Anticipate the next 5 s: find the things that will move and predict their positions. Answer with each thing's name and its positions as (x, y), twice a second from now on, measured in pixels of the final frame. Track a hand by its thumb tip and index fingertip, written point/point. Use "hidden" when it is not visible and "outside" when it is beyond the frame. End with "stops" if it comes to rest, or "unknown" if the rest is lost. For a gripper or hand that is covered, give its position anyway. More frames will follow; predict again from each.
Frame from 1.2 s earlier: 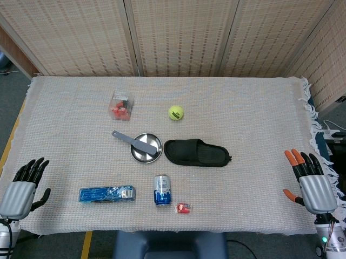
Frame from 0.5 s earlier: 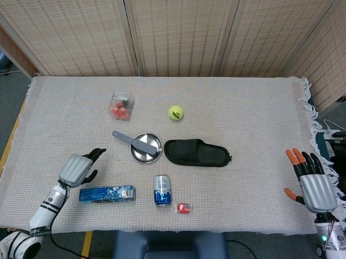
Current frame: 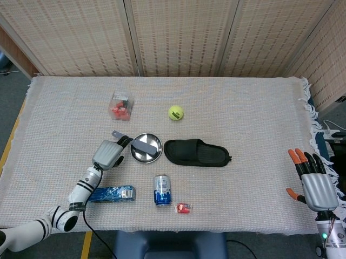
grey long-handled shoe brush: (136, 143) (136, 143) (134, 144) (130, 145) (129, 143) (140, 144) (154, 147) (160, 148) (159, 147) (164, 149) (152, 147)
left hand: (122, 157)/(132, 139) (137, 156)/(147, 141) (139, 156)/(148, 142) (136, 156)/(143, 141) (136, 153)/(142, 138) (148, 153)/(153, 138) (162, 156)/(167, 141) (168, 157)/(173, 143) (168, 157)/(172, 143) (175, 159)/(180, 147) (163, 156)/(167, 143)
right hand: (287, 189)/(289, 150) (288, 191)/(289, 152) (288, 192)/(290, 153) (286, 193)/(286, 153) (256, 176)/(246, 150) (235, 174)/(223, 153) (224, 175)/(211, 156) (224, 175)/(211, 156) (225, 175)/(211, 156) (226, 175)/(212, 156) (229, 173)/(215, 154)

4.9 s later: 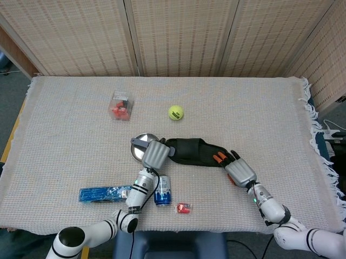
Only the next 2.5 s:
grey long-handled shoe brush: (154, 147) (146, 147) (131, 146) stops
left hand: (164, 156)/(168, 142) (160, 158)/(164, 144) (148, 156)/(149, 141) (150, 154)/(151, 139) (153, 158)/(156, 139) (122, 173)/(130, 149)
right hand: (228, 175)/(214, 156) (235, 167)/(221, 147) (245, 161)/(233, 136) (251, 159)/(239, 133) (255, 162)/(245, 132) (281, 186)/(276, 150)

